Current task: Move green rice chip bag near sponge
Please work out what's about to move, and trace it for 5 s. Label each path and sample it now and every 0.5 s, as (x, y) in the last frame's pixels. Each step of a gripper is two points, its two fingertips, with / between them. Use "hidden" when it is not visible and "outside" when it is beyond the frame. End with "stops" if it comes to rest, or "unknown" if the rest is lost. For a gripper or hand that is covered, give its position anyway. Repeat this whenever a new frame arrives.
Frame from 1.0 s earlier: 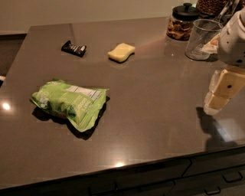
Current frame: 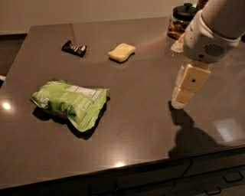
green rice chip bag: (70, 104) (70, 104) (70, 104) (70, 104) (70, 104) (70, 104) (70, 103) (69, 103) (68, 103) (86, 84) (110, 67)
robot gripper with tan fingers: (177, 106)/(173, 48) (147, 105)/(144, 50) (119, 111)/(117, 57) (97, 117)/(96, 66) (85, 120)/(85, 71) (80, 122)/(81, 76) (80, 118)/(80, 85) (81, 110)/(82, 93) (83, 100)/(84, 95) (99, 80)/(100, 76) (118, 63)/(119, 60)

